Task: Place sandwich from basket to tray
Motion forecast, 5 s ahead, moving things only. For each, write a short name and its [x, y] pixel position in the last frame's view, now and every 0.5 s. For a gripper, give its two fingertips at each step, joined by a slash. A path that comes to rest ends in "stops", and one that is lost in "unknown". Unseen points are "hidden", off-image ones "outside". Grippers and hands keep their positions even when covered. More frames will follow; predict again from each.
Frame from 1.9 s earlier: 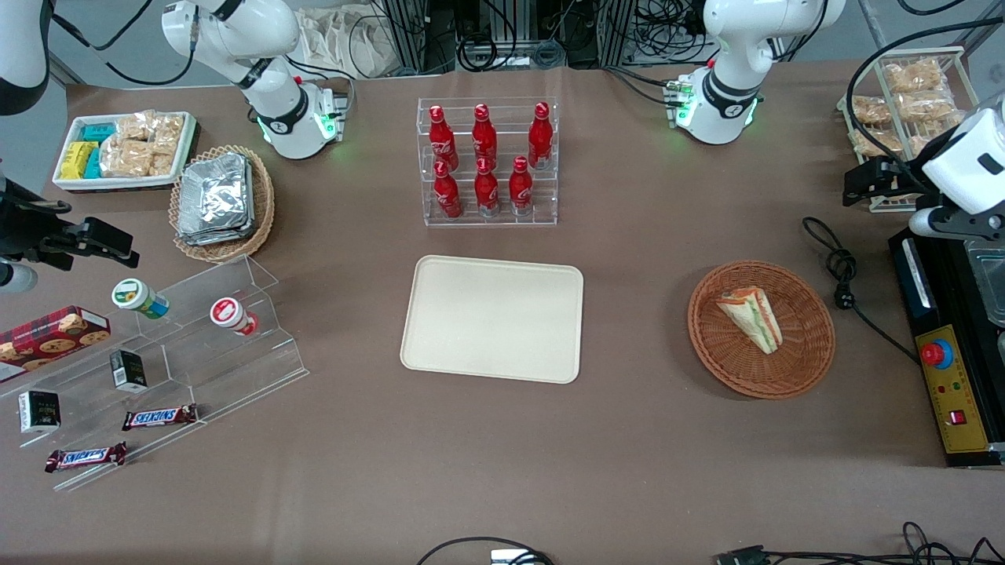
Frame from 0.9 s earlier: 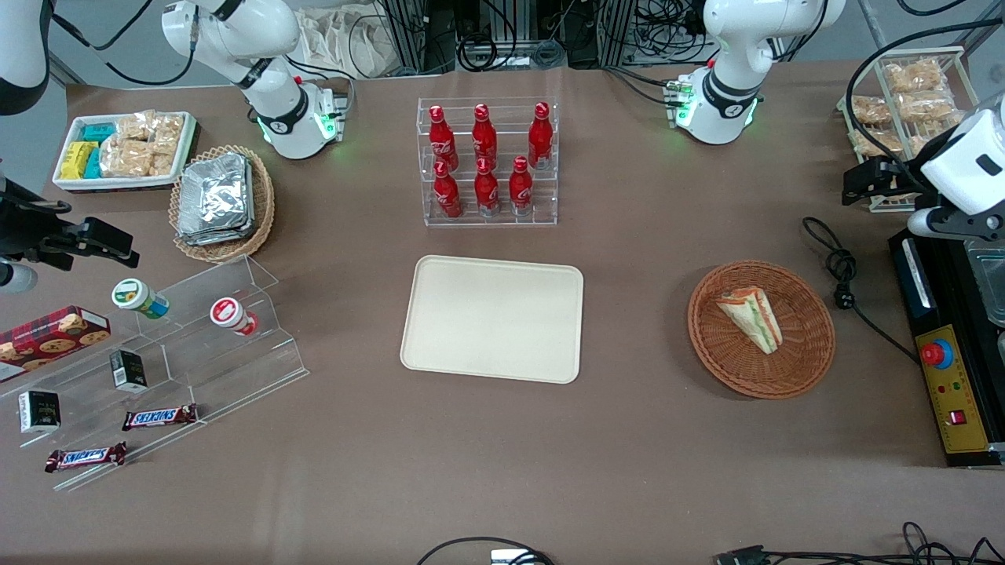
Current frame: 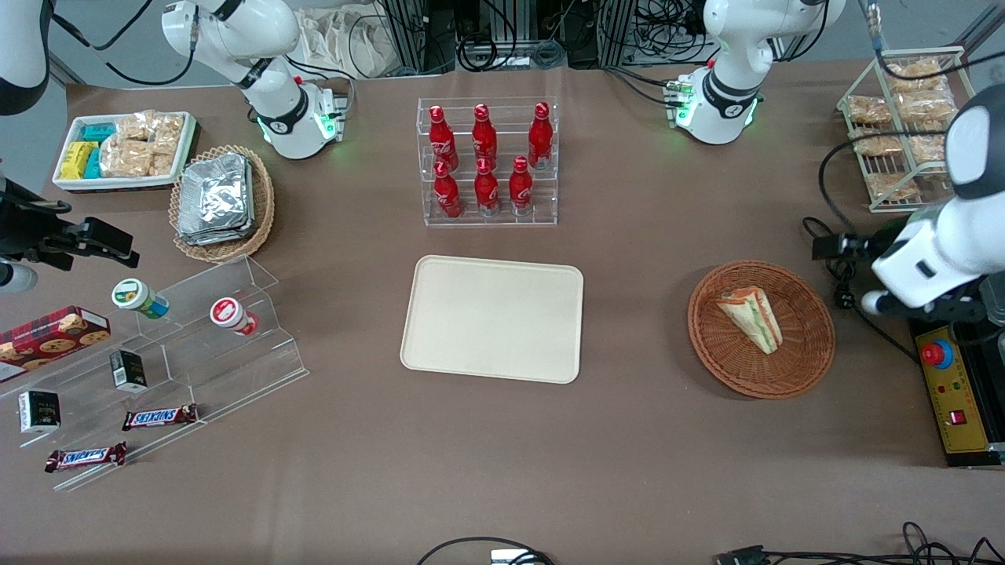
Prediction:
wrapped triangular sandwich: [752, 317] [752, 317] [752, 317] [752, 317] [752, 317] [751, 317] [756, 313] [765, 306] [774, 299] hidden hidden
gripper: [815, 254]/[873, 258] [783, 299]/[834, 298] [753, 315]/[797, 303] [741, 323]/[782, 308] [734, 323]/[774, 309] [727, 321]/[759, 309] [735, 317]/[745, 314] [766, 310]/[775, 307] [770, 300]/[780, 299] [691, 285]/[701, 285] [620, 295]/[629, 296]

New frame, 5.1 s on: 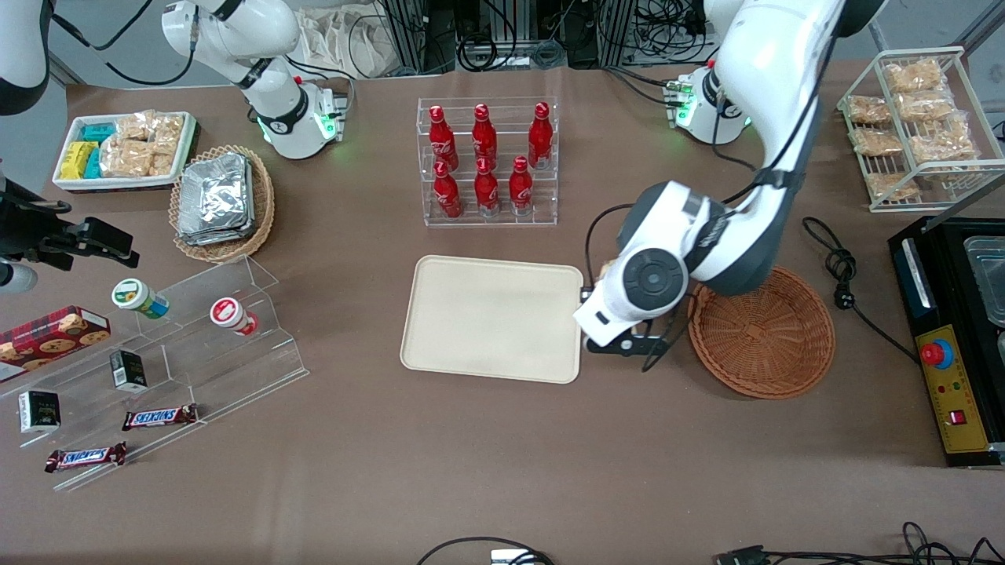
gripper: [611, 299]/[620, 299] [566, 310]/[574, 310] [554, 312]/[562, 312] [552, 309]/[561, 310] [542, 307]/[573, 311] [547, 304]/[592, 308] [652, 286]/[708, 296] [771, 247]/[839, 259] [818, 224]/[887, 234] [811, 213]/[878, 223] [807, 202]/[873, 211]

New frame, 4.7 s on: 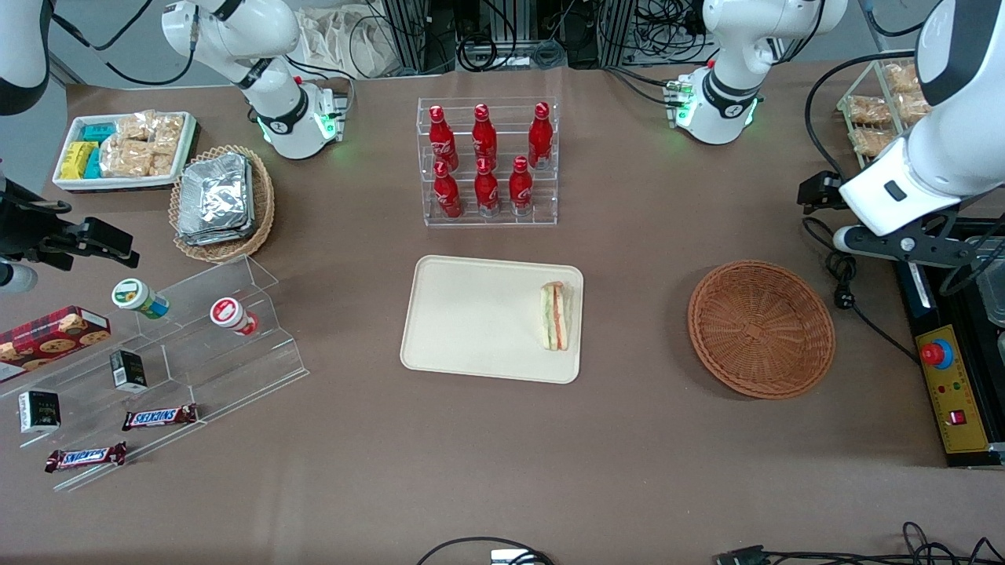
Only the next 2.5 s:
gripper: [809, 209]/[875, 218] [812, 199]/[877, 208] [823, 196]/[890, 200] [844, 210]/[913, 210] [839, 212]/[906, 213] [839, 213]/[905, 215]

